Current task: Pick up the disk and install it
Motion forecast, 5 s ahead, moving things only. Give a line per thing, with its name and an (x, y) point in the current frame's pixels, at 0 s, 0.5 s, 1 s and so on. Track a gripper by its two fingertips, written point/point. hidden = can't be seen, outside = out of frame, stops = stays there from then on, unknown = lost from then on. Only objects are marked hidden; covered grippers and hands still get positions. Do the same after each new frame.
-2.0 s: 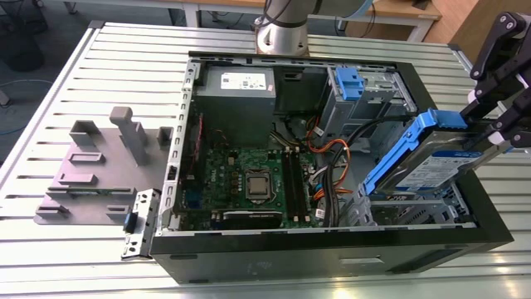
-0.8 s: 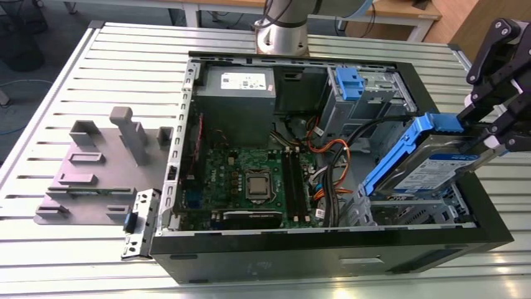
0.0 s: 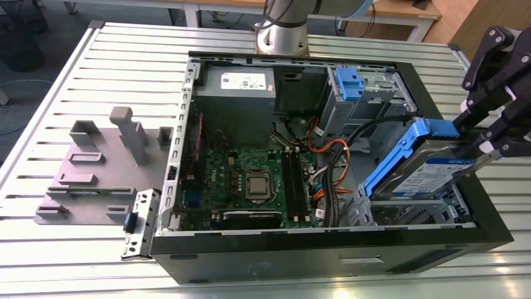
hard drive in blue caddy: (425, 166) (422, 170) (418, 174) (415, 178) (412, 181) (409, 184) (406, 186) (405, 188) stops
gripper: (454, 130)/(463, 150) (449, 136)/(458, 155) (444, 141)/(453, 160) (440, 146)/(448, 165) (436, 151)/(444, 170) (432, 156)/(439, 174) (428, 160)/(435, 179) (427, 162)/(434, 180) (427, 162)/(434, 180) (426, 162)/(433, 180) (423, 166)/(429, 184)

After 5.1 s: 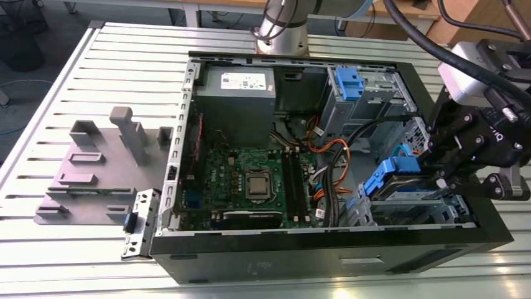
hard drive in blue caddy: (402, 190) (399, 193) (397, 195) (395, 197) (395, 196) (392, 200) (386, 206) stops
gripper: (422, 166)/(429, 185) (418, 170)/(425, 188) (415, 174)/(421, 191) (414, 175)/(420, 192) (414, 174)/(420, 194) (414, 173)/(421, 195) (413, 169)/(423, 198) (413, 167)/(424, 198) (414, 165)/(425, 197) (413, 163)/(424, 194) (412, 161)/(423, 192)

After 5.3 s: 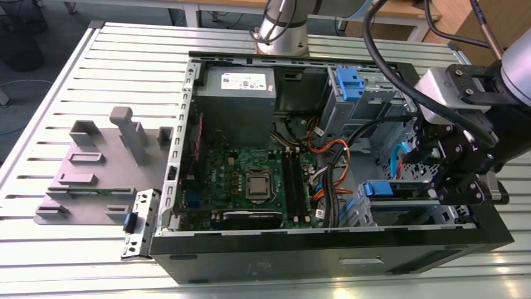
gripper: (412, 161)/(423, 192) (412, 161)/(423, 192) (412, 161)/(423, 191) (412, 161)/(422, 191) (412, 160)/(423, 191) (414, 158)/(425, 189) (417, 155)/(428, 186) (417, 154)/(428, 185) (413, 150)/(424, 180) stops

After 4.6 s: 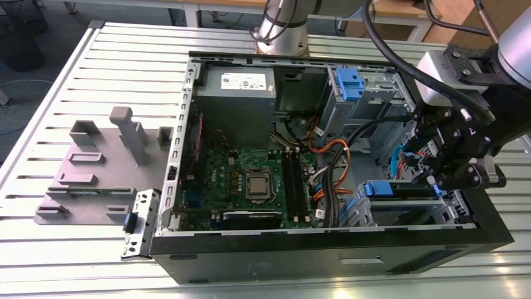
gripper: (411, 150)/(422, 180) (413, 151)/(423, 180) (412, 153)/(422, 182) (411, 154)/(421, 183) (411, 154)/(421, 183) (412, 159)/(419, 178) (414, 165)/(416, 172) stops

